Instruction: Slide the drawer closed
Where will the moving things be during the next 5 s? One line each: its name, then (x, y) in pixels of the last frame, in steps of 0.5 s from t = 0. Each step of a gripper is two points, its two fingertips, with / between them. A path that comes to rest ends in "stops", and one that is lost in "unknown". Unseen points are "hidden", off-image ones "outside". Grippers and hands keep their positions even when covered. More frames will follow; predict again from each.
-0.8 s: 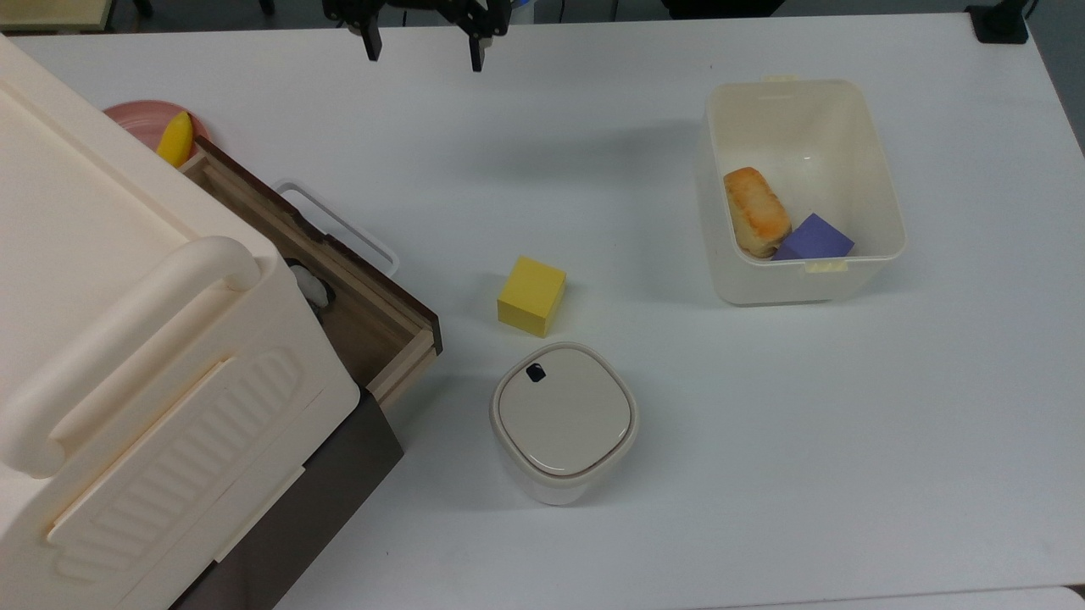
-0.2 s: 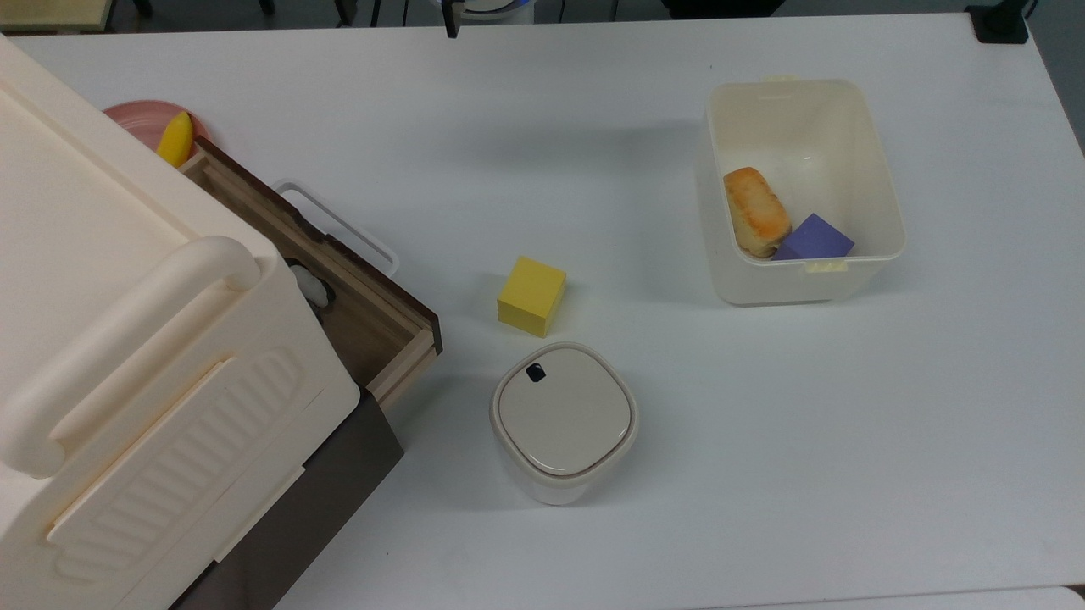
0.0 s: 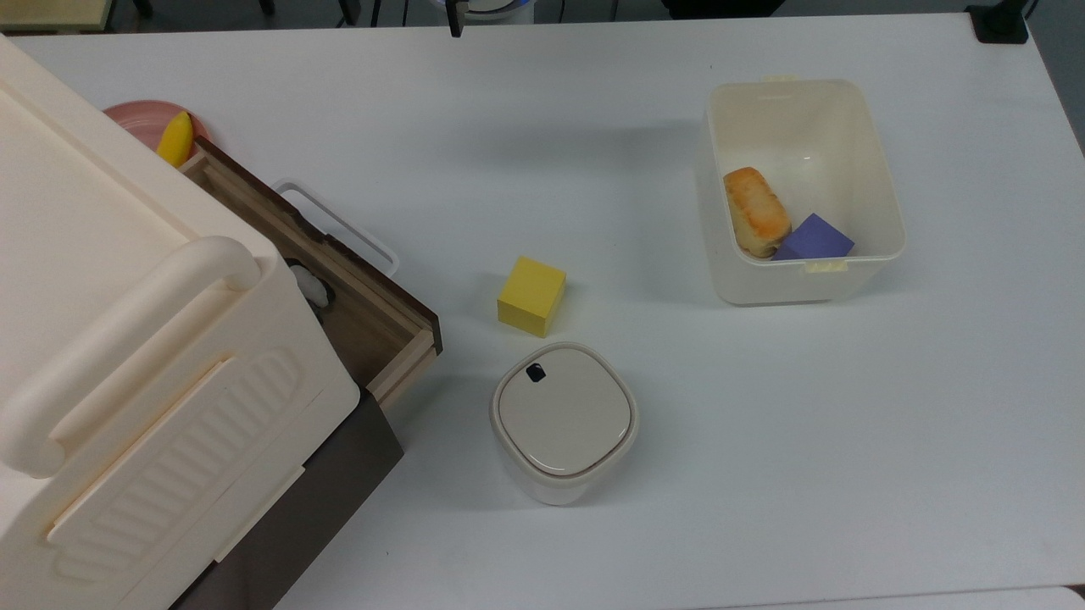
wooden drawer with white handle: (297, 285) (297, 285) (297, 285) (297, 285) (297, 285) (297, 285) (297, 285) (285, 296) (263, 317) (239, 338) (226, 350)
gripper: (361, 21)/(455, 32) (361, 23)/(456, 34) (366, 26)/(456, 36) (416, 72)/(423, 73) (438, 164)/(443, 166) (423, 223)/(427, 225) (400, 232)/(404, 235) (384, 243)/(388, 245) (354, 270)/(358, 273) (326, 287)/(330, 290) (309, 291)/(312, 294)

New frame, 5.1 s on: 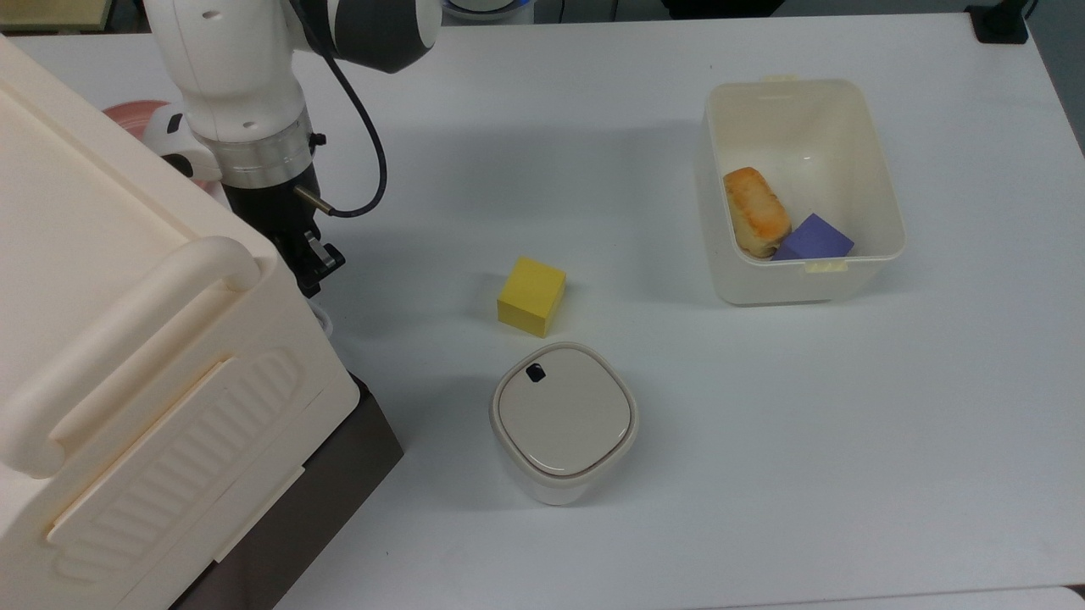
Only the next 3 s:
gripper: (309, 291)/(313, 294) (310, 291)/(314, 295) (421, 276)/(426, 278) (473, 153)/(548, 169) (406, 91)/(503, 101) (408, 87)/(504, 93) (408, 55)/(505, 60)

